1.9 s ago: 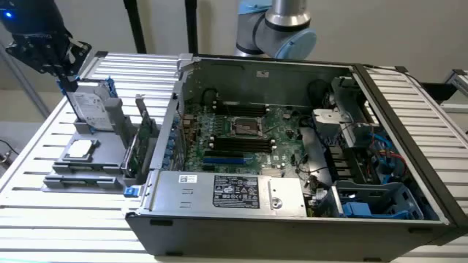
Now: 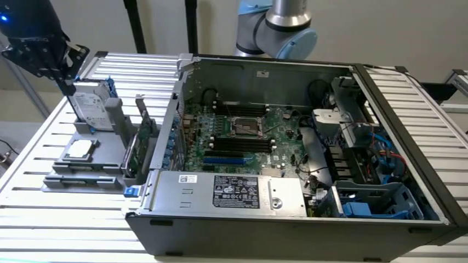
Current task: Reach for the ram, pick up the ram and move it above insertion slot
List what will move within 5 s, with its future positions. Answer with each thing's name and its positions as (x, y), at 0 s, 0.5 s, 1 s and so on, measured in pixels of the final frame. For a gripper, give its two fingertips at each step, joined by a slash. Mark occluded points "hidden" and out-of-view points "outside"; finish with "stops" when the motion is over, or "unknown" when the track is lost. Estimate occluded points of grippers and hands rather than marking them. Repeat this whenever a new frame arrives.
gripper: (72, 93)/(72, 93) (69, 99)/(68, 99) (65, 107)/(65, 107) (62, 115)/(62, 115) (60, 122)/(60, 122) (61, 126)/(61, 126) stops

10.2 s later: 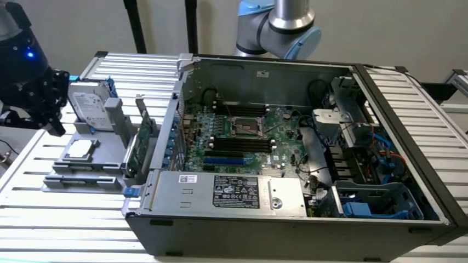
gripper: (59, 134)/(59, 134) (59, 135)/(59, 135) (59, 135)/(59, 135) (61, 133)/(57, 138) (64, 131)/(56, 143) (66, 135)/(58, 147) (67, 141)/(59, 152) (69, 145)/(60, 157) (71, 149)/(62, 161) (73, 152)/(65, 164) (75, 155)/(68, 167)

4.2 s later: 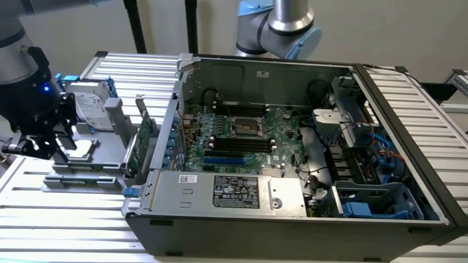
gripper: (72, 150)/(63, 162) (74, 153)/(66, 165) (76, 156)/(69, 168) (79, 159)/(71, 171) (81, 162)/(73, 173) (83, 165)/(76, 176) (84, 167)/(78, 179) (86, 170)/(80, 181) (88, 172)/(82, 184) (90, 174)/(84, 186) (90, 176)/(84, 187)

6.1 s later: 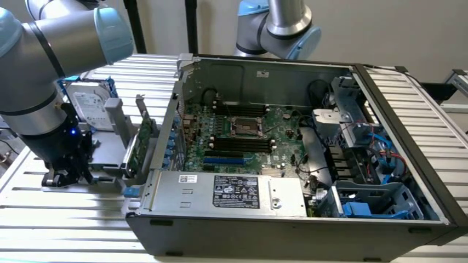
green RAM stick: (80, 182) (80, 182) (80, 182) (80, 181) (80, 179) (80, 177) (79, 175) (78, 172) (76, 168) (73, 164) (69, 157)
gripper: (88, 181)/(87, 183) (88, 181)/(87, 183) (88, 181)/(87, 183) (87, 180)/(87, 182) (87, 179)/(86, 181) (86, 177)/(86, 179) (86, 175)/(85, 176) (85, 172)/(84, 174) (83, 169)/(82, 170) (80, 164)/(79, 165) (77, 157)/(76, 159)

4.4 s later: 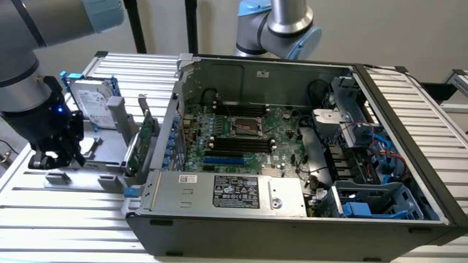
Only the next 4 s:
green RAM stick: (74, 165) (70, 158) (66, 151) (64, 142) (67, 136) (72, 131) (78, 126) (86, 121) (94, 117)
gripper: (81, 165)/(80, 166) (78, 159)/(77, 160) (75, 151)/(74, 153) (72, 143)/(71, 144) (73, 136)/(72, 138) (78, 131)/(77, 133) (85, 125)/(84, 127) (93, 120)/(92, 122) (102, 116)/(101, 118)

